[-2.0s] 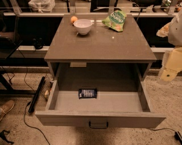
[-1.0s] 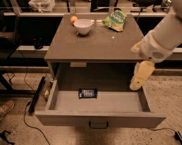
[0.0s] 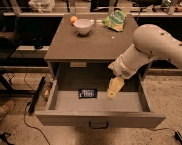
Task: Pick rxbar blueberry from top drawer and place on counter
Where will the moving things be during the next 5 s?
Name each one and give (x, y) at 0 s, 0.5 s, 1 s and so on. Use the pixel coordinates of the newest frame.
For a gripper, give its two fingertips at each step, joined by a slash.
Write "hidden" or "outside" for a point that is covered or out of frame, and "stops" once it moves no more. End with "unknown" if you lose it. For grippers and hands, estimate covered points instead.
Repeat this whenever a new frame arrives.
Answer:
robot gripper: (108, 99)/(109, 67) (102, 100)/(104, 70) (96, 101)/(100, 74) (90, 103)/(95, 77) (85, 105)/(92, 80) (82, 101)/(88, 84) (82, 97)/(84, 88) (82, 96)/(84, 89) (82, 96)/(84, 89) (82, 96)/(84, 89) (82, 95)/(84, 88)

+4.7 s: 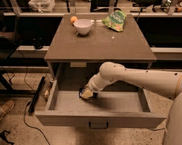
blue rxbar snack bar: (88, 93) (89, 92) (90, 90) (93, 87) (94, 86) (99, 80) (114, 63) (125, 48) (125, 45) (119, 39) (115, 37)
robot gripper: (82, 96)/(84, 89) (83, 95)/(85, 87) (84, 93)/(86, 84) (86, 91)/(88, 81) (87, 91)/(88, 80) (92, 84)/(95, 73) (106, 66)/(110, 56) (116, 50)/(121, 40) (117, 48)/(122, 37) (111, 41)/(116, 31) (108, 37)/(113, 29)

